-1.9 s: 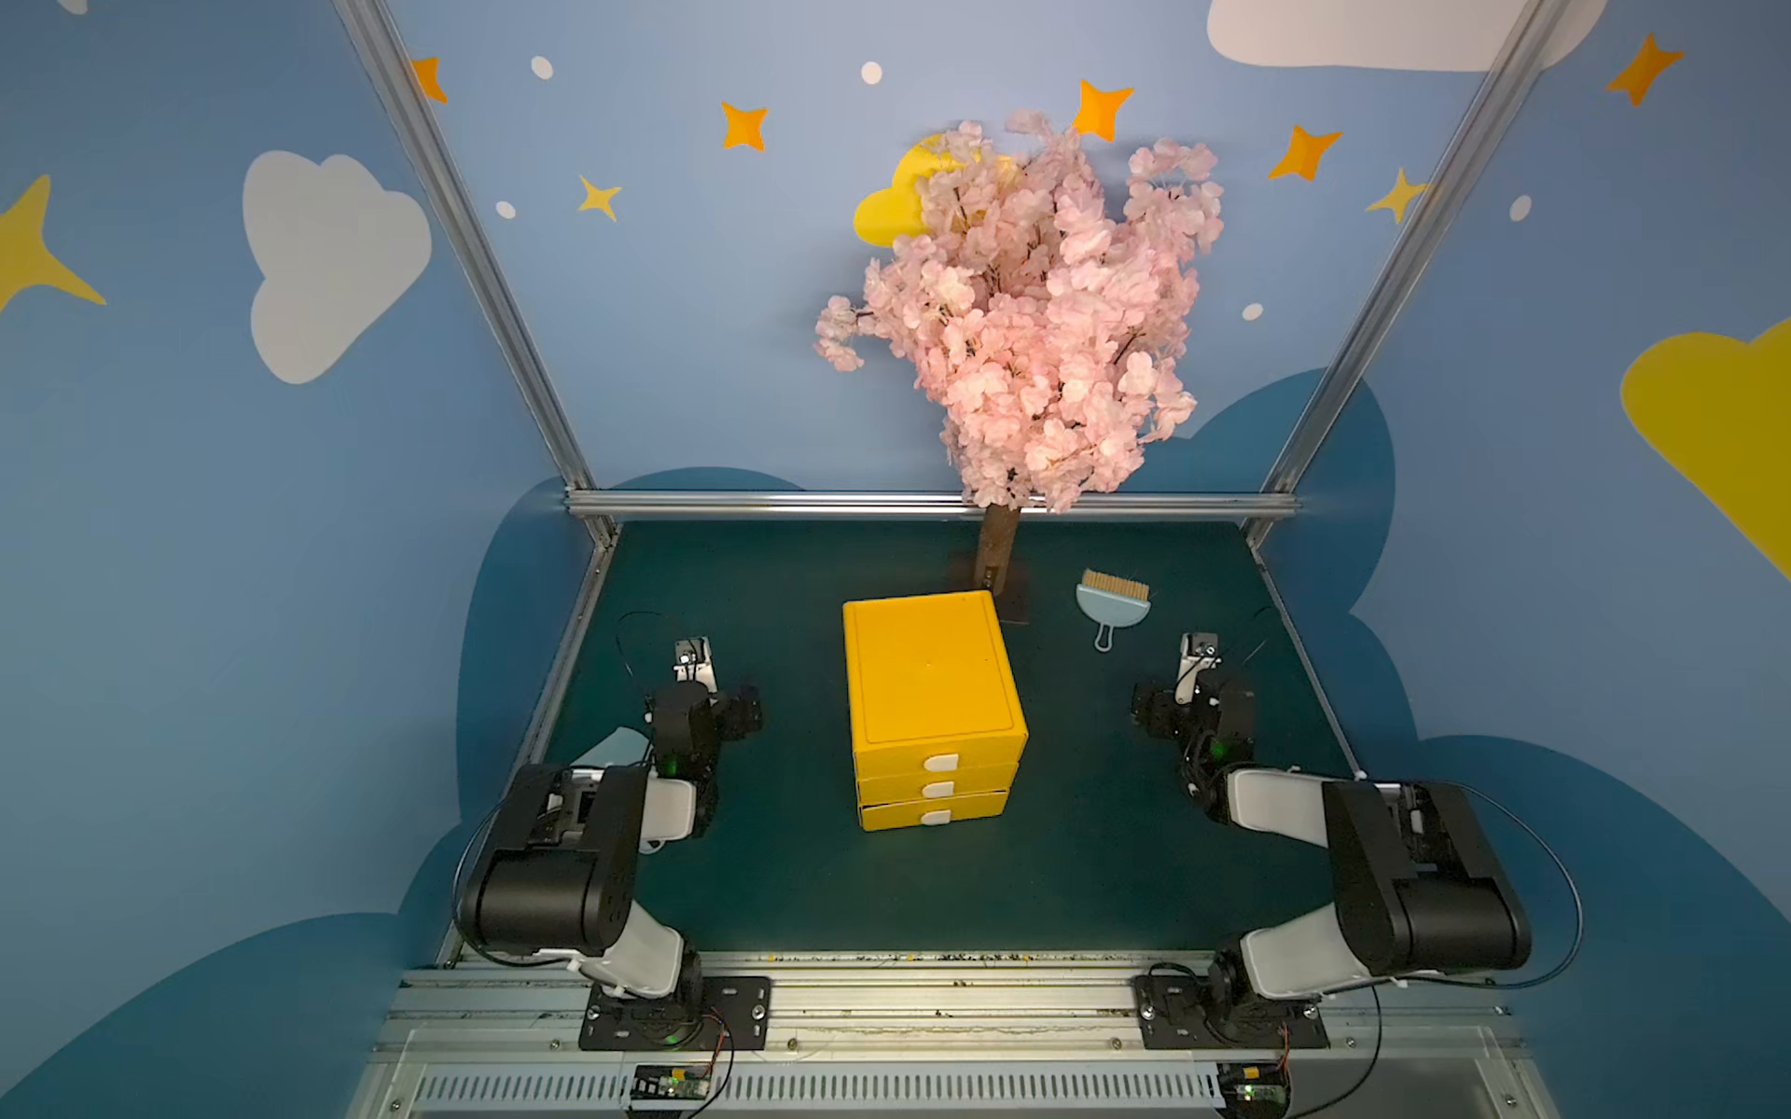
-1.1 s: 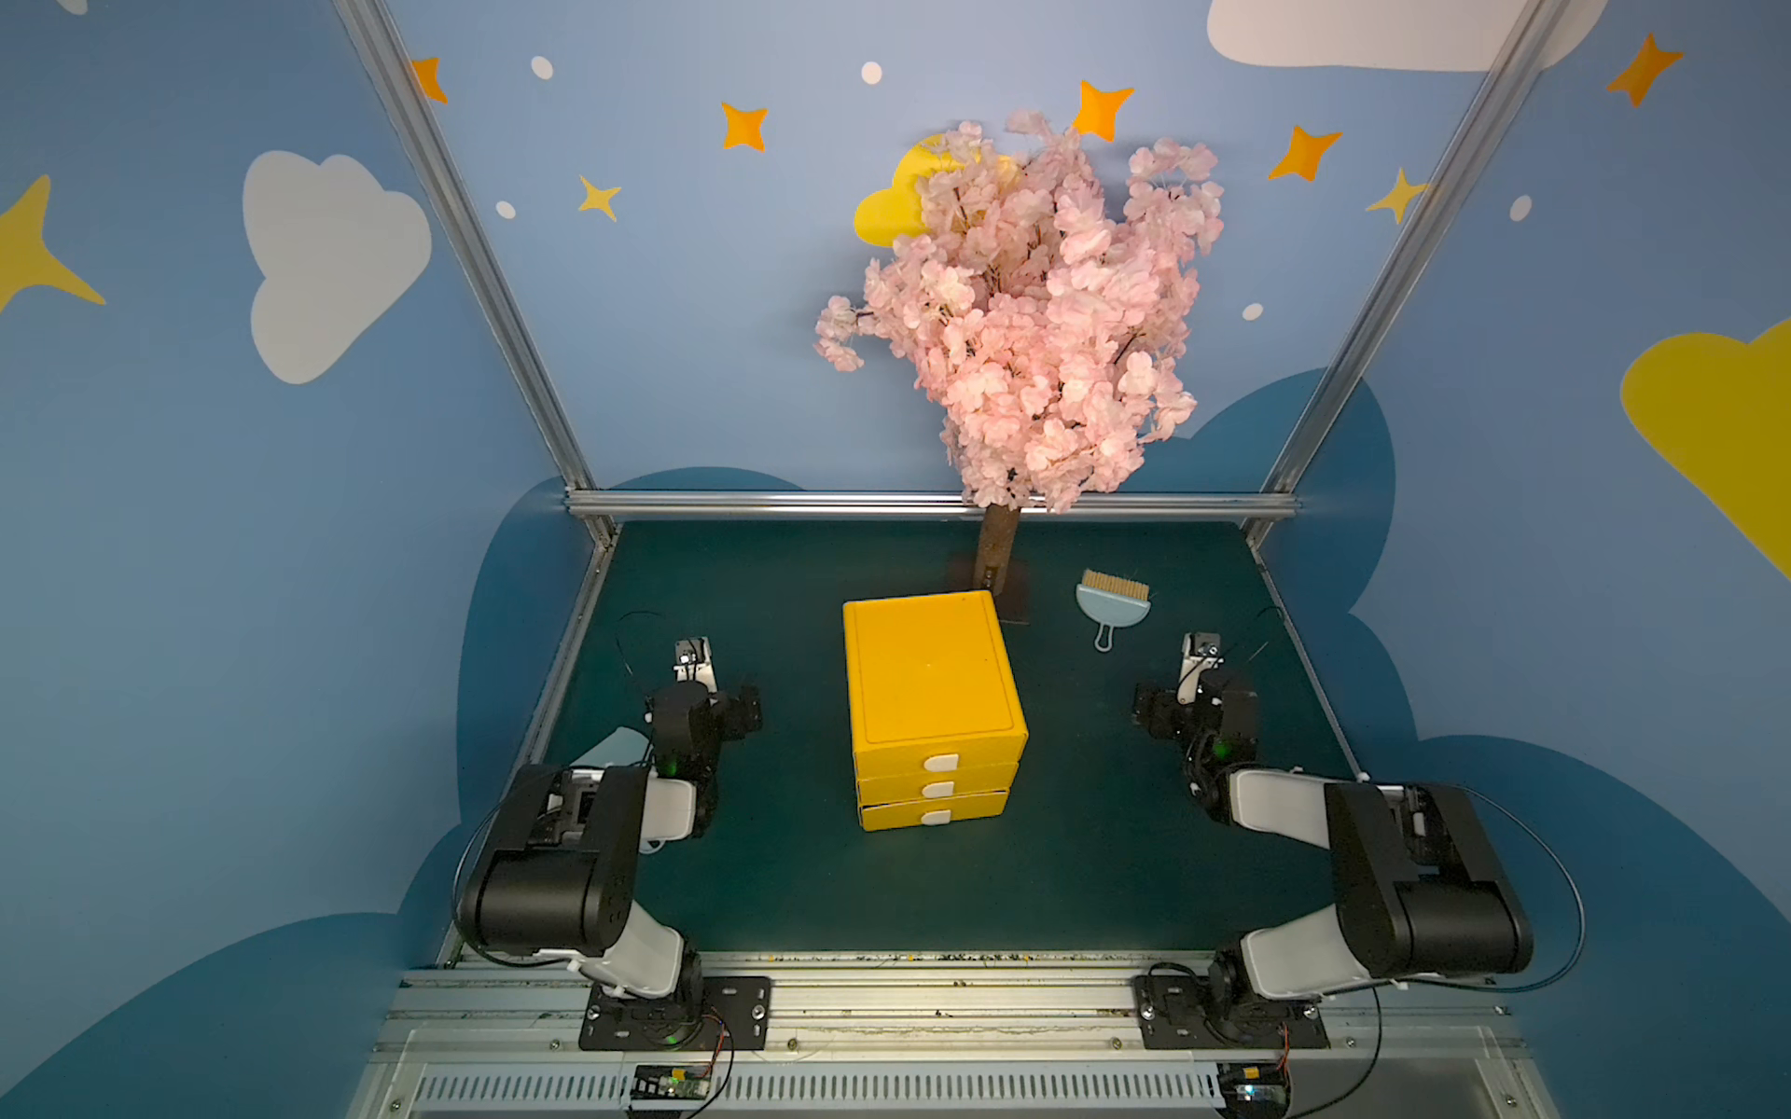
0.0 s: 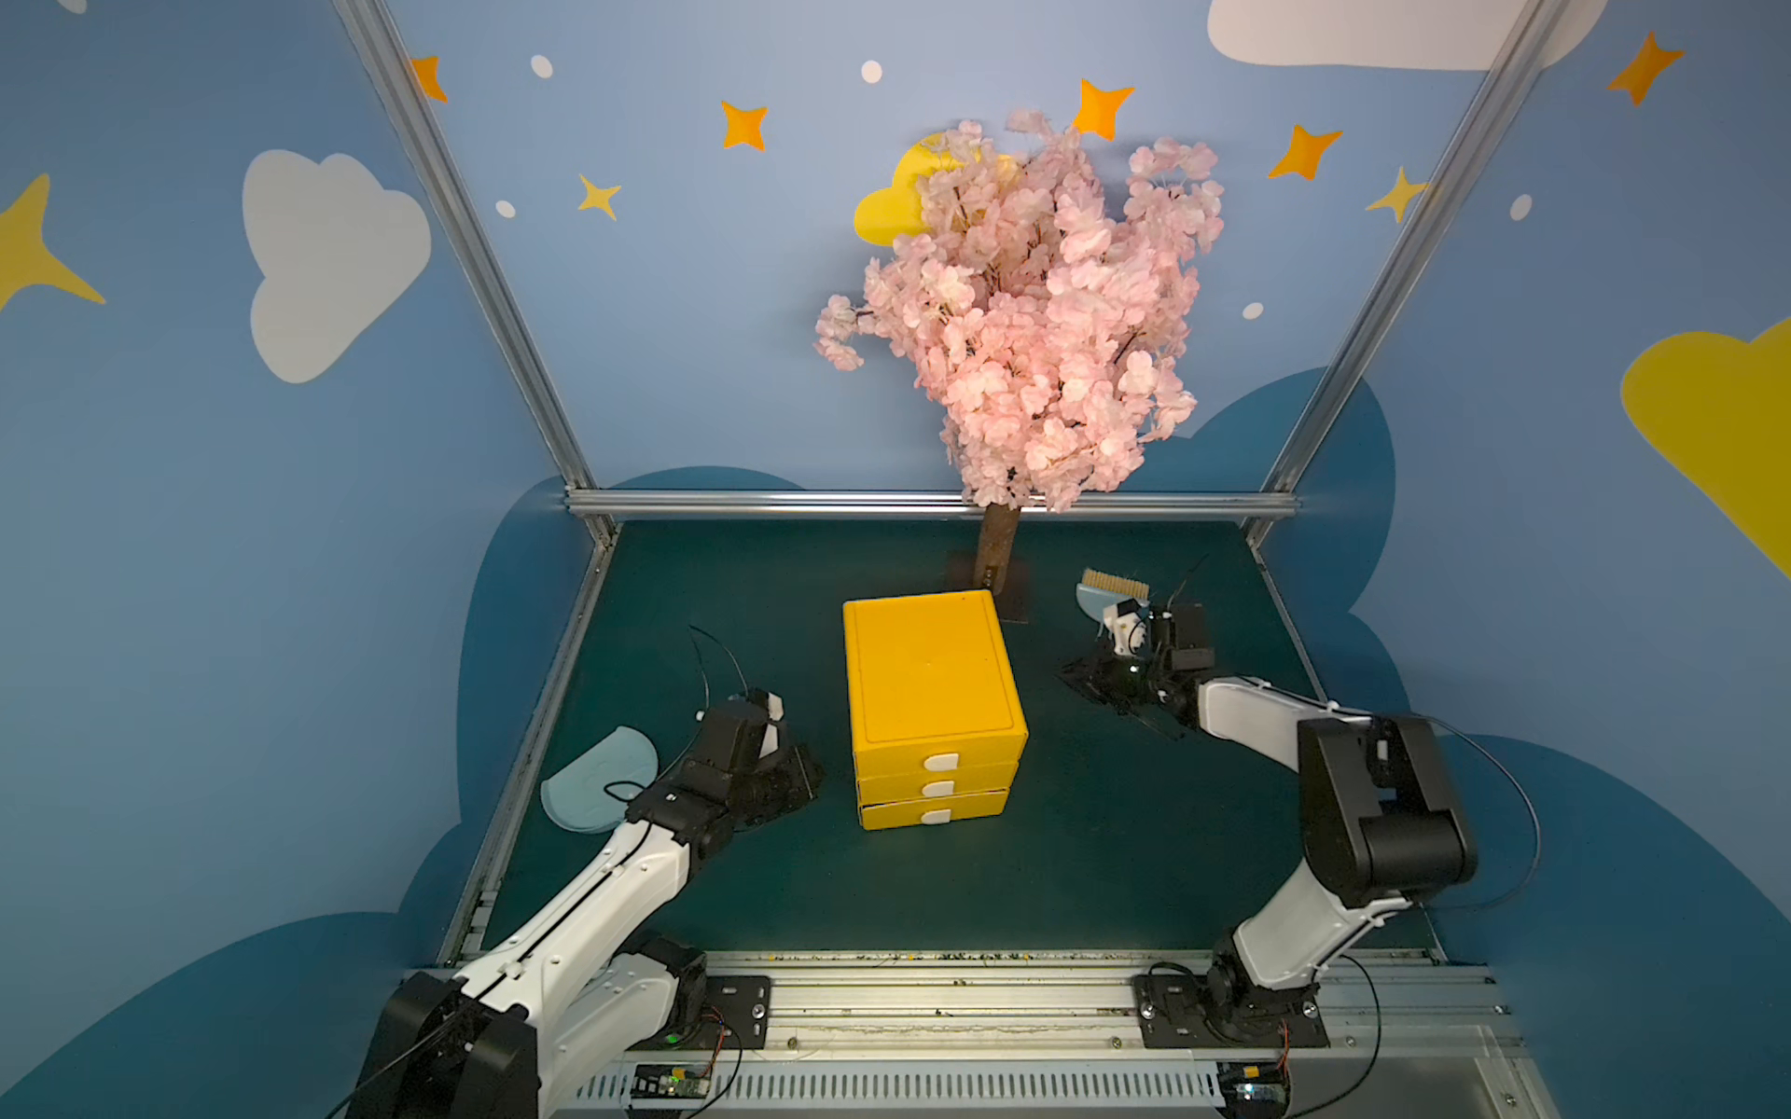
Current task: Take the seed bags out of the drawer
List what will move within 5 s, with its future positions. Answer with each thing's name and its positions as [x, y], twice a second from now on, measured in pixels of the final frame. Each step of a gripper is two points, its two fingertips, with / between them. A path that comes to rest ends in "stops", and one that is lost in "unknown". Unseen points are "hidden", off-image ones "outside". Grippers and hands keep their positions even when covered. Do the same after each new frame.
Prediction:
yellow drawer cabinet: [935, 708] [935, 708] [887, 722] [887, 722] [887, 722] [887, 722] [887, 722] [884, 719] [868, 698] [856, 685] [845, 680]
yellow drawer with white handle: [932, 688] [932, 688] [887, 699] [887, 699] [887, 699] [887, 699] [887, 699] [884, 697] [868, 676] [856, 662] [845, 660]
left gripper: [812, 769]/[812, 789] [840, 772]/[840, 786] [834, 792]/[831, 803] [786, 750]/[786, 770] [719, 660]/[728, 683] [750, 657]/[750, 666] [770, 683]/[770, 691] [772, 702]/[772, 711] [766, 719]/[766, 727] [764, 735]/[764, 744] [739, 741]/[739, 754]
right gripper: [1066, 671]/[1069, 685] [1005, 652]/[1007, 666] [932, 632]/[935, 646] [992, 658]/[995, 670] [1035, 722]/[1038, 733] [1010, 820]/[1013, 834] [988, 794]/[991, 806] [974, 772]/[974, 783] [957, 728]/[957, 739] [945, 688]/[945, 699] [934, 682]/[934, 693]

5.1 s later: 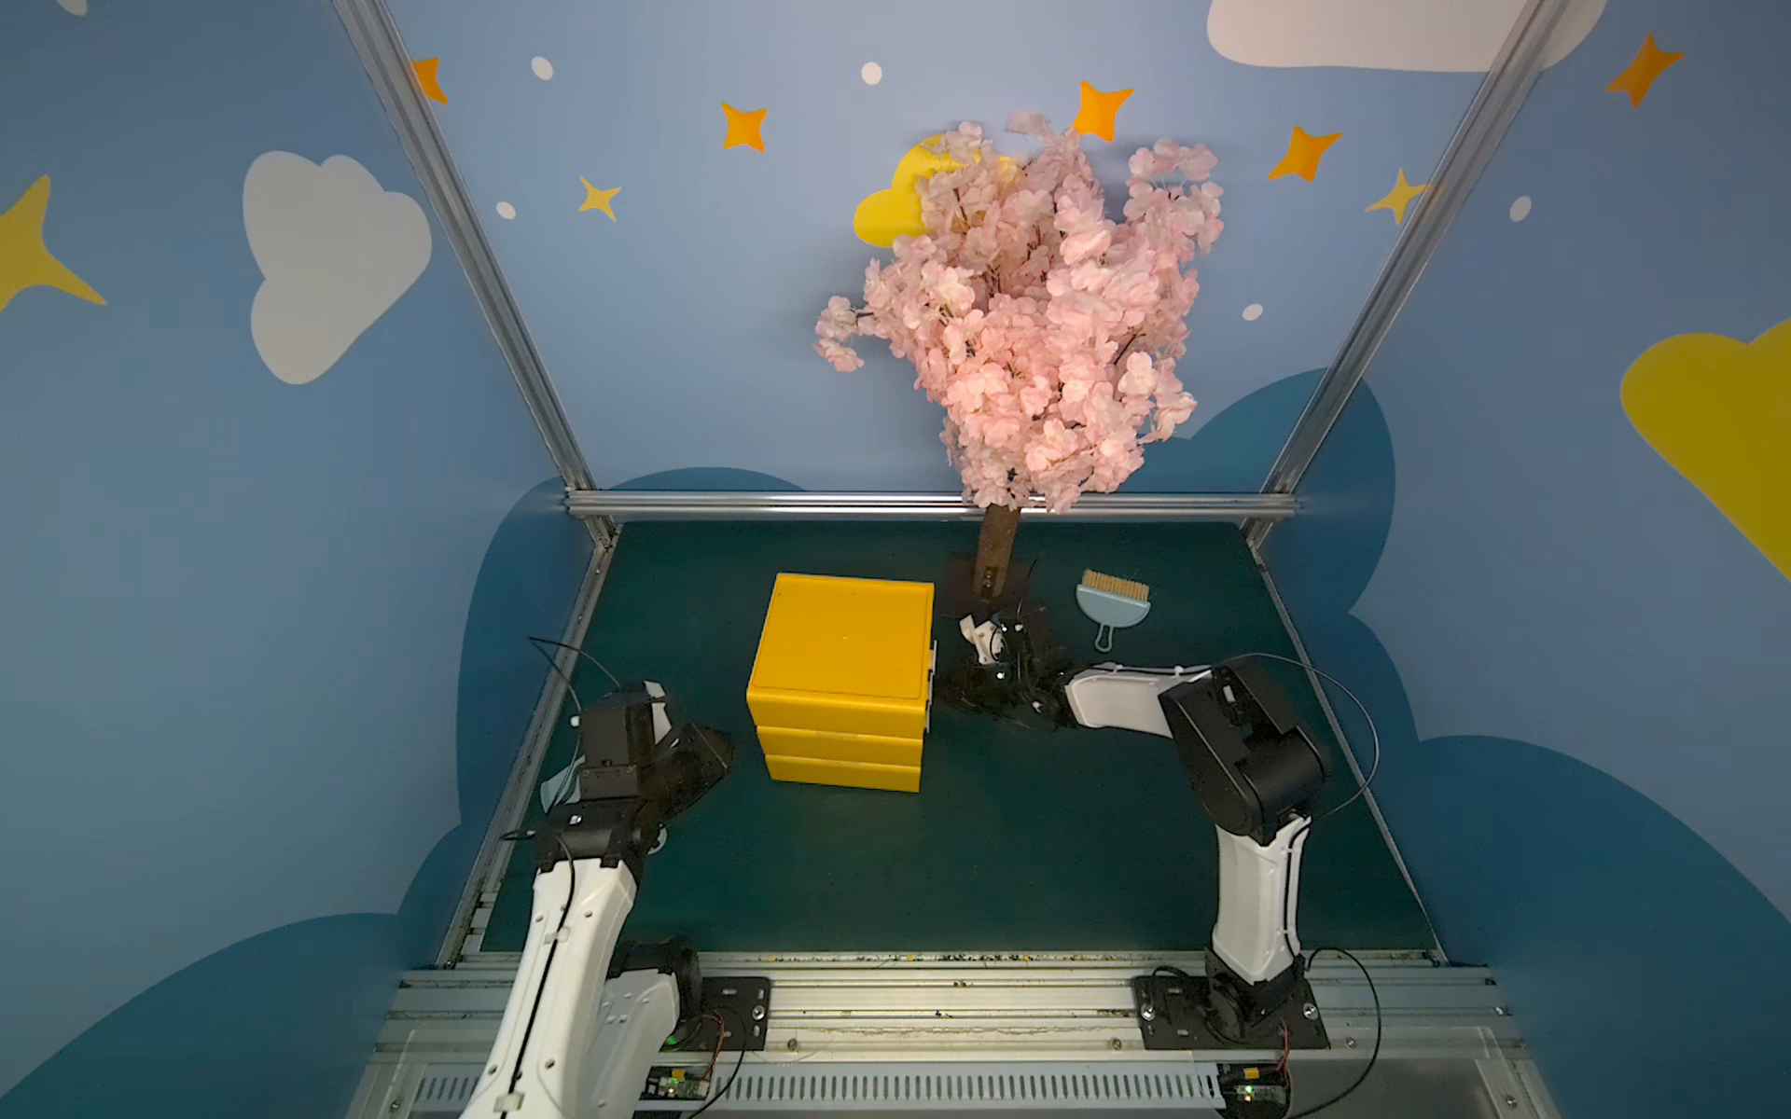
yellow drawer cabinet: [842, 680] [814, 683] stops
yellow drawer with white handle: [842, 660] [814, 660] stops
left gripper: [733, 741]/[733, 755] [714, 663]/[716, 680] [781, 615]/[781, 632] [805, 607]/[800, 645] [820, 605]/[812, 661] stops
right gripper: [932, 683]/[932, 694] [907, 685]/[907, 697] [909, 691]/[909, 702] [931, 664]/[932, 678] [926, 643]/[929, 660] [911, 642]/[914, 660] [895, 641]/[898, 660] [893, 638]/[895, 655] [893, 645]/[895, 655] stops

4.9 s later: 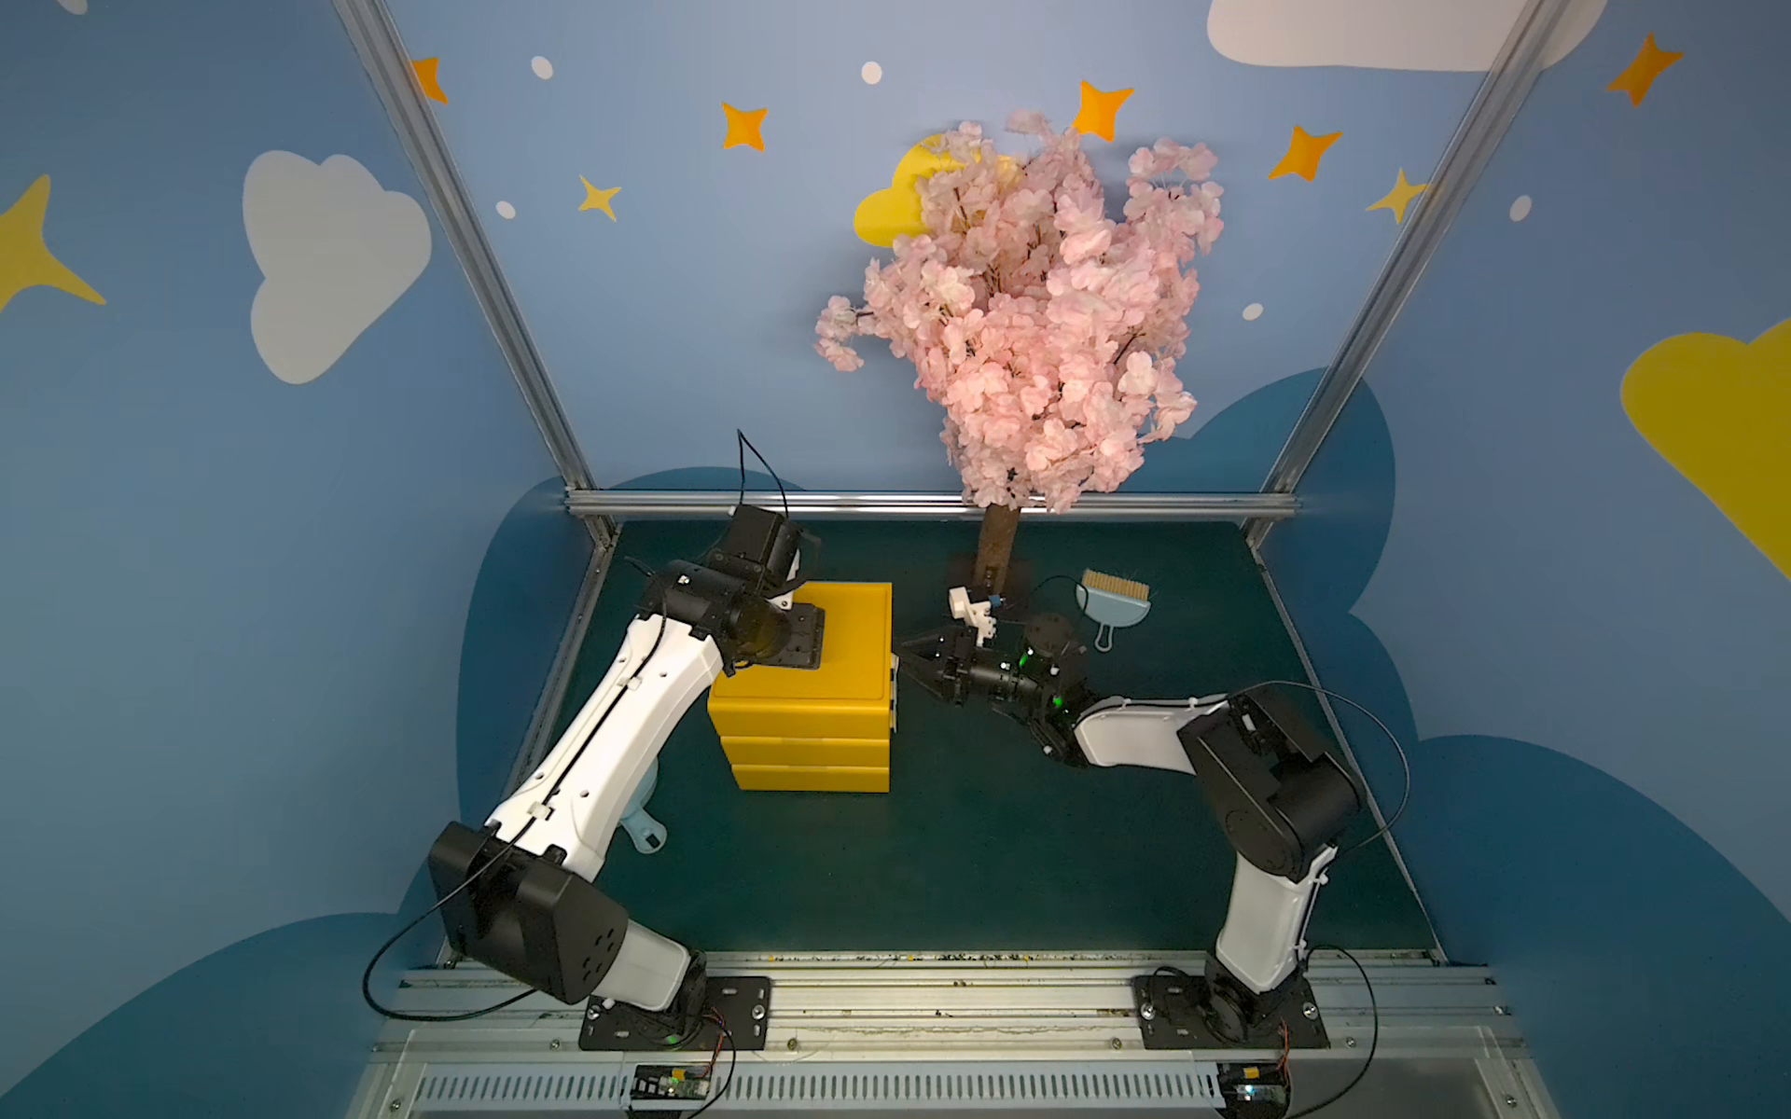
yellow drawer with white handle: [806, 663] [815, 663] [824, 663] [831, 663] [831, 663] [831, 663] [831, 663] [831, 663] [836, 663] [876, 663] [932, 663]
pink flower seed bag: hidden hidden hidden hidden hidden hidden hidden hidden hidden [874, 666] [923, 666]
right gripper: [895, 652]/[895, 657] [902, 652]/[902, 658] [909, 652]/[909, 659] [915, 652]/[918, 663] [918, 651]/[921, 668] [918, 645]/[921, 664] [918, 646]/[921, 665] [916, 648]/[918, 666] [922, 651]/[922, 664] [960, 652]/[960, 663] [1016, 655]/[1016, 666]

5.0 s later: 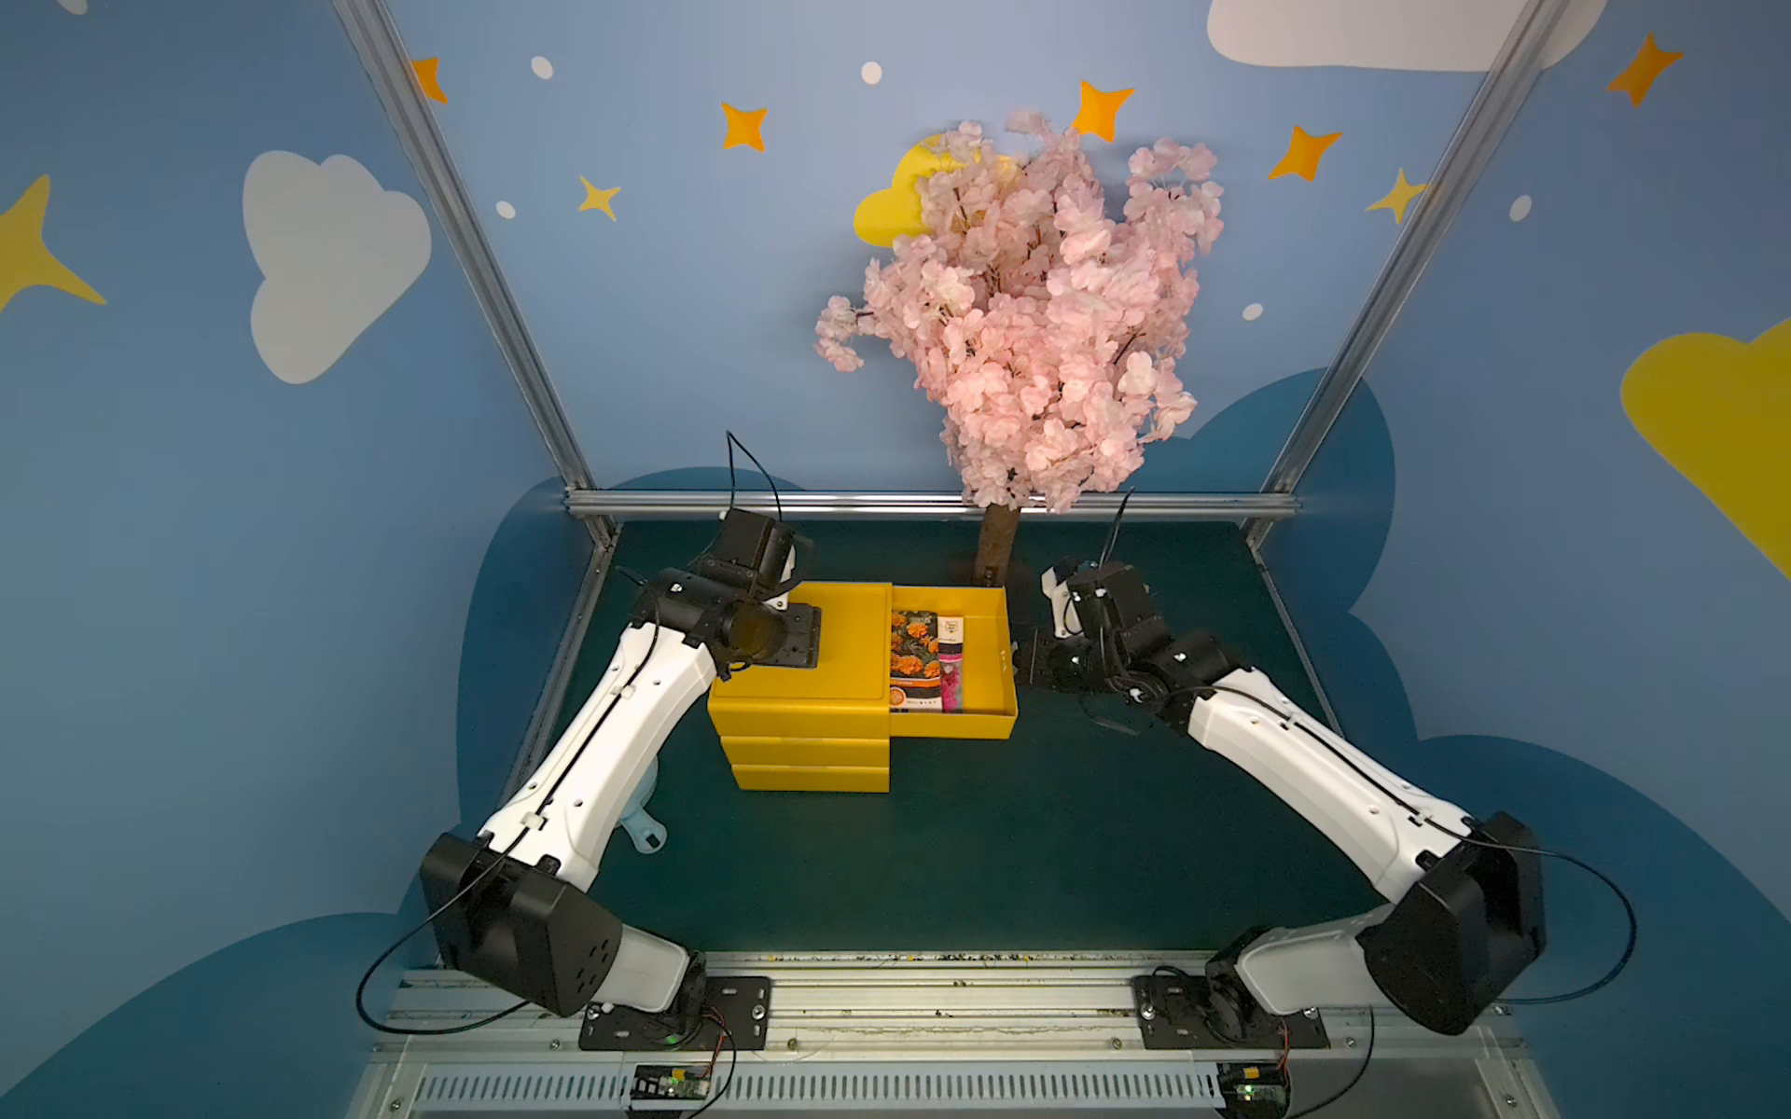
orange flower seed bag: [904, 663] [912, 663] [909, 666] [909, 666] [909, 666] [909, 666] [909, 661] [908, 656] [907, 652] [927, 642] [963, 621]
right gripper: [1016, 655]/[1016, 666] [1024, 655]/[1024, 669] [1033, 638]/[1038, 663] [951, 601]/[960, 632] [926, 629]/[932, 655] [918, 632]/[921, 649] [923, 624]/[924, 639] [927, 615]/[928, 629] [932, 607]/[932, 618] [958, 593]/[958, 602] [995, 576]/[995, 584]

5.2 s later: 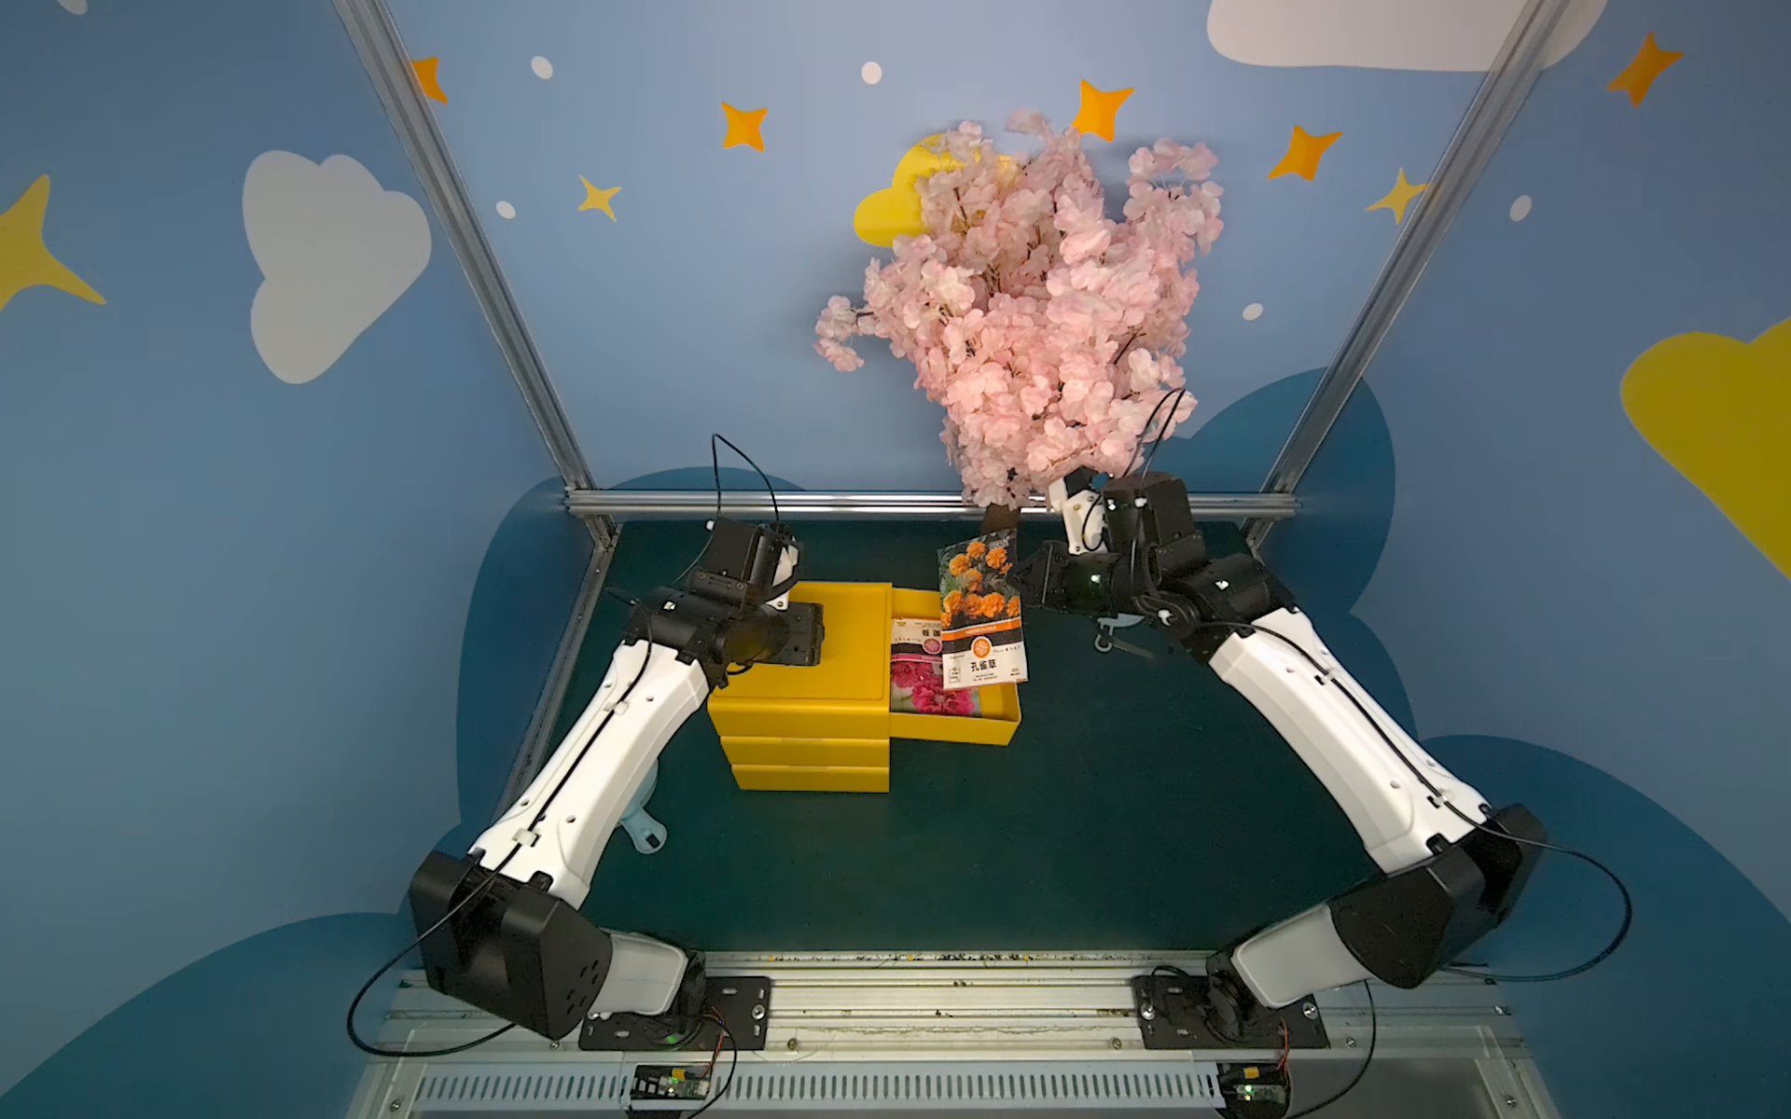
orange flower seed bag: [982, 610] [1068, 620] [1108, 649] [1078, 705] [1067, 729] stops
right gripper: [1013, 568]/[1013, 576] [1109, 582]/[1109, 590] [1148, 610]/[1148, 618] [1102, 658]/[1102, 666] [1082, 667]/[1083, 678] [1080, 650]/[1083, 666] [1072, 634]/[1078, 655] [988, 626]/[996, 655] [950, 629]/[958, 658] [923, 635]/[932, 663] [910, 638]/[919, 660]

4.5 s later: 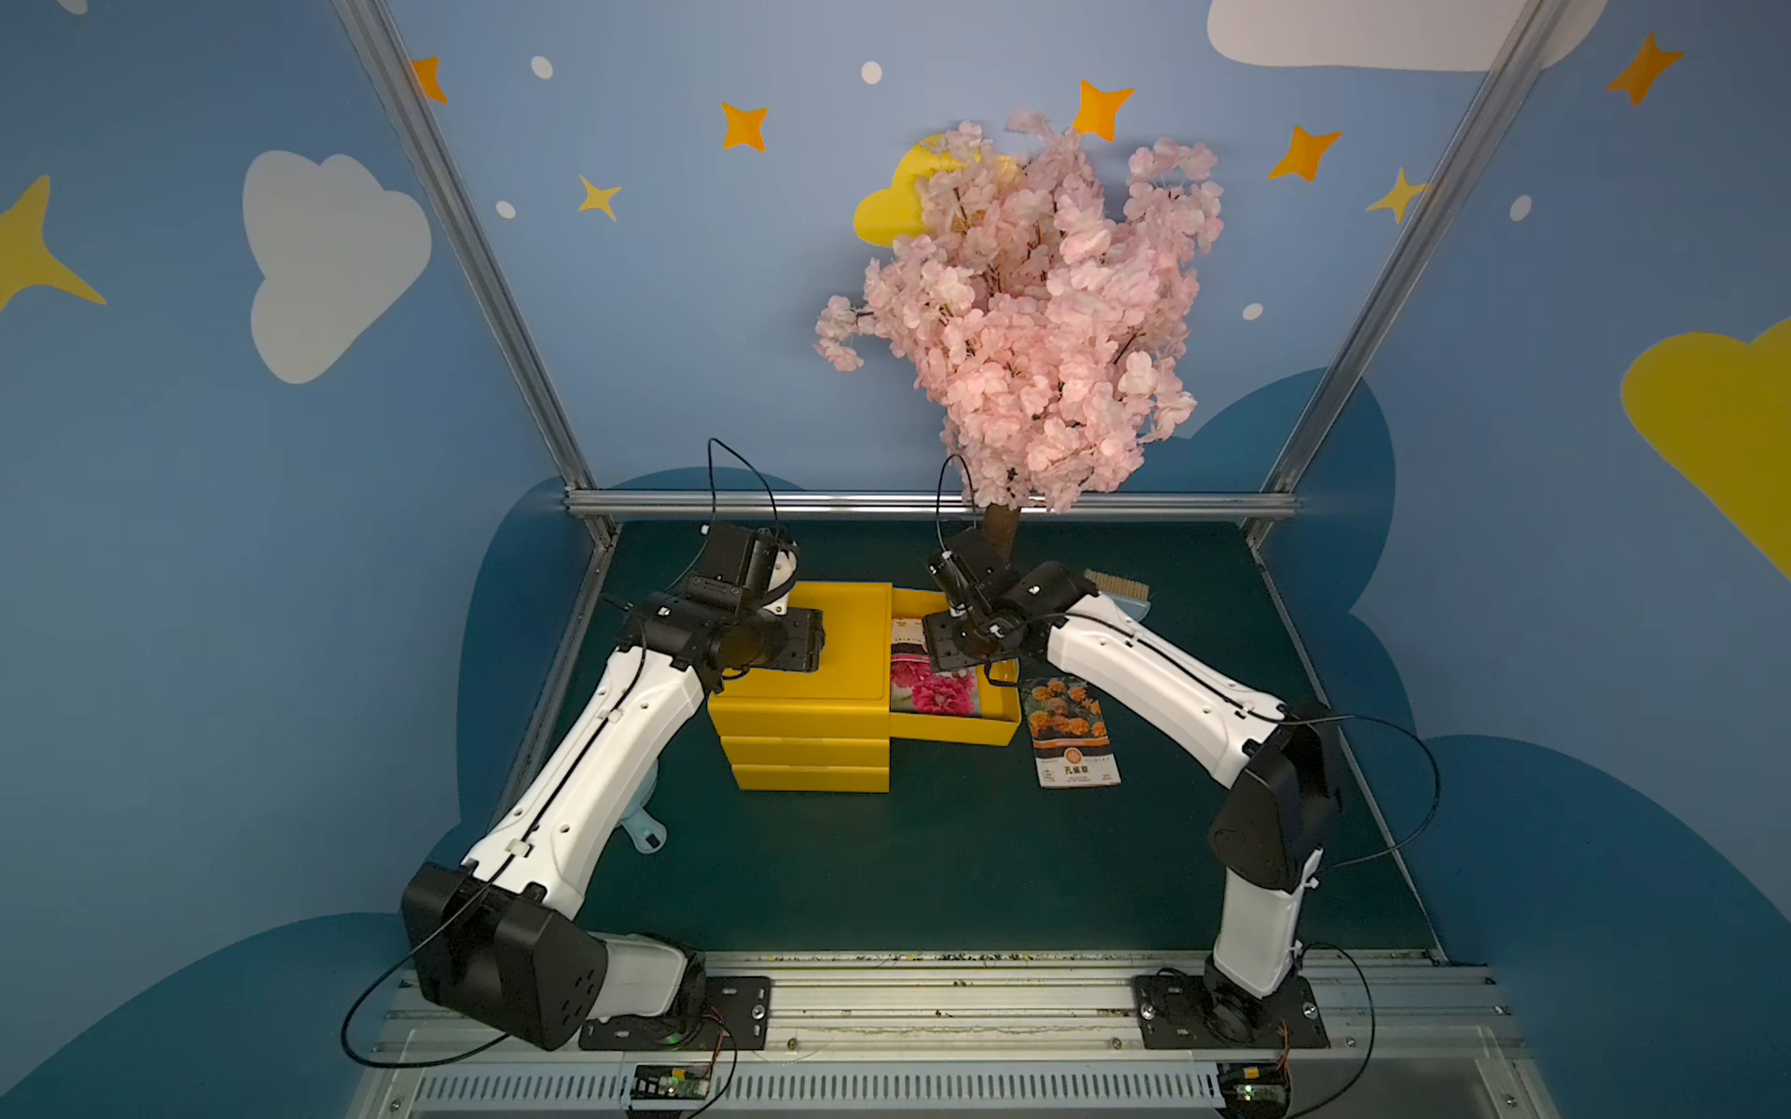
pink flower seed bag: [932, 669] [926, 667] [921, 666] [923, 666] [923, 666] [921, 666] [912, 665] [915, 661] [945, 651] [981, 640] [1051, 623]
right gripper: [923, 635]/[932, 663] [910, 638]/[919, 660] [902, 638]/[912, 656] [916, 631]/[924, 651] [923, 635]/[929, 656] [934, 633]/[939, 649] [943, 627]/[945, 638] [947, 626]/[949, 634] [979, 609]/[980, 618] [1018, 594]/[1018, 602] [1093, 584]/[1093, 593]

